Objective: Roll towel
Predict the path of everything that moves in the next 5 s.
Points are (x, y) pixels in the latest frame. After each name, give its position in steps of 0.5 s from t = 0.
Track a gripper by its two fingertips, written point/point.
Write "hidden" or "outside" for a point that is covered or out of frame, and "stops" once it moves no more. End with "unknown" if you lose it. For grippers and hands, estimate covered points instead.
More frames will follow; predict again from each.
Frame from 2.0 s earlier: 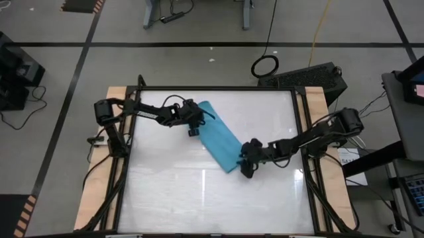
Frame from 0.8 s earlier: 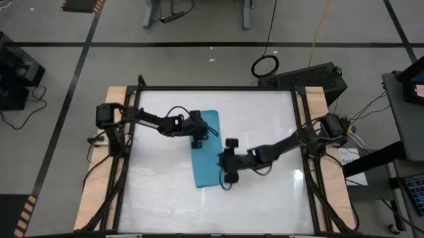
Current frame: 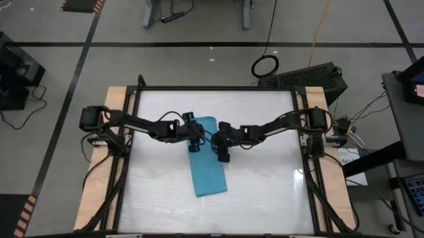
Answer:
turquoise towel: (207, 156) (211, 152) (216, 149) (221, 145) (223, 144) (223, 144) (223, 144) (223, 144) (223, 142) (225, 167) (225, 165)
robot's left gripper: (202, 126)/(203, 134) (197, 131)/(198, 138) (202, 127)/(204, 134) (203, 130)/(203, 138) (207, 148)/(205, 156) (207, 168)/(203, 175) (210, 173)/(206, 178) (214, 175)/(210, 180) (215, 171)/(215, 172) (211, 176)/(210, 176) (219, 128)/(219, 128)
robot's right gripper: (211, 147)/(211, 141) (213, 144)/(214, 137) (220, 142)/(221, 136) (229, 139)/(230, 133) (227, 139)/(227, 132) (234, 179)/(232, 172) (232, 186)/(229, 179) (229, 182)/(227, 176) (231, 173)/(231, 173) (248, 175)/(248, 175) (241, 132)/(241, 132)

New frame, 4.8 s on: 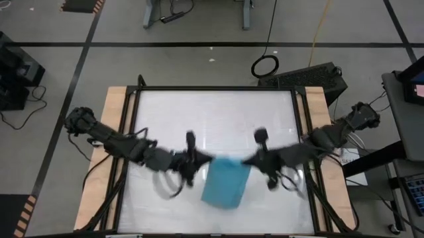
turquoise towel: (226, 182) (225, 141) stops
robot's left gripper: (217, 156)/(217, 156) (218, 116)/(218, 117) (215, 114)/(216, 121) (219, 145)/(218, 152) (218, 150)/(217, 156) (207, 157)/(204, 164) (204, 155)/(201, 161) (206, 161)/(202, 168) (204, 168)/(199, 174) (202, 169)/(201, 170) (203, 169)/(202, 169)
robot's right gripper: (242, 161)/(242, 161) (244, 117)/(244, 116) (253, 124)/(254, 116) (239, 120)/(240, 115) (236, 124)/(237, 120) (243, 115)/(245, 112) (251, 109)/(253, 105) (242, 131)/(242, 127) (236, 146)/(235, 141) (235, 149)/(235, 144) (236, 153)/(235, 149)

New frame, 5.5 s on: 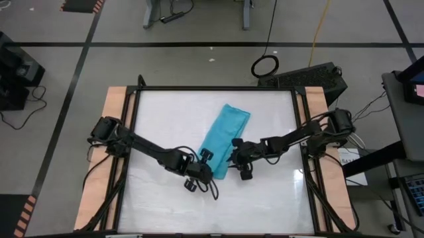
turquoise towel: (223, 141) (224, 141) (224, 141) (224, 141) (225, 141) (226, 141) (222, 146) (220, 148) stops
robot's left gripper: (210, 170)/(210, 171) (218, 169)/(218, 170) (217, 175)/(217, 176) (220, 176)/(220, 176) (221, 176)/(220, 177) (217, 178)/(217, 179) (207, 183)/(207, 184) (203, 185)/(203, 185) stops
robot's right gripper: (228, 166)/(226, 162) (227, 172)/(226, 167) (226, 172)/(225, 167) (226, 171)/(225, 167) (226, 172)/(225, 167) (235, 167)/(234, 161) (247, 140)/(247, 134) (245, 138)/(244, 134) (245, 135)/(244, 131) (245, 133)/(244, 130) (244, 130)/(244, 130)

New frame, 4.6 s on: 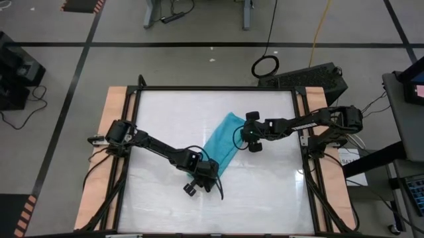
robot's left gripper: (204, 185)/(203, 185) (204, 185)/(203, 185) (204, 185)/(204, 185) (204, 185)/(204, 186) (204, 184)/(202, 186) (201, 183)/(196, 188) (203, 162)/(200, 168) (201, 157)/(198, 162) (201, 160)/(199, 165) (205, 165)/(204, 171) (215, 162)/(213, 167)
robot's right gripper: (244, 133)/(244, 130) (245, 129)/(245, 129) (253, 126)/(253, 126) (257, 130)/(257, 124) (239, 136)/(239, 128) (226, 152)/(226, 144) (228, 152)/(227, 144) (226, 161)/(225, 152) (223, 164)/(224, 156) (234, 151)/(232, 143) (236, 151)/(235, 143)

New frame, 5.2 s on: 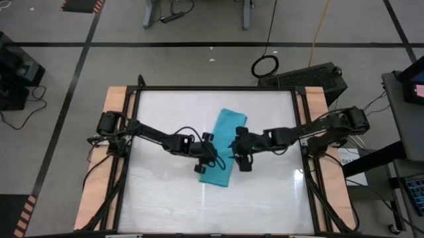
turquoise towel: (223, 147) (225, 147) (226, 147) (224, 150) (223, 153) (221, 156) (220, 159) (220, 159) (219, 158) (221, 148) (225, 140)
robot's left gripper: (216, 152)/(215, 157) (220, 138)/(220, 143) (217, 134)/(217, 139) (223, 136)/(223, 141) (216, 157)/(213, 162) (217, 160)/(215, 166) (217, 160)/(216, 166) (217, 137)/(218, 142) (214, 130)/(214, 135) (213, 126)/(214, 131) (208, 108)/(210, 113)
robot's right gripper: (229, 156)/(228, 147) (219, 168)/(219, 160) (230, 175)/(229, 166) (235, 173)/(234, 164) (239, 186)/(236, 177) (237, 193)/(235, 185) (230, 180)/(230, 173) (225, 151)/(227, 146) (226, 137)/(227, 132) (229, 132)/(231, 127) (234, 115)/(236, 110)

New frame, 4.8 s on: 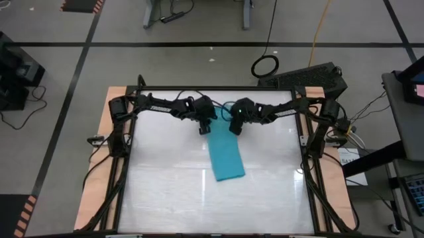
robot's left gripper: (210, 116)/(211, 121) (212, 108)/(213, 113) (217, 150)/(216, 156) (221, 169)/(219, 175) (221, 169)/(218, 178) (217, 172)/(214, 179) (217, 171)/(215, 176) (216, 174)/(216, 174) (216, 179)/(216, 179) (217, 175)/(217, 175) (214, 174)/(214, 174)
robot's right gripper: (232, 119)/(235, 115) (233, 113)/(235, 108) (248, 158)/(246, 152) (246, 172)/(244, 166) (242, 174)/(239, 166) (241, 169)/(240, 168) (238, 173)/(238, 172) (241, 177)/(241, 177) (242, 176)/(242, 176) (244, 174)/(244, 174) (244, 175)/(245, 172)

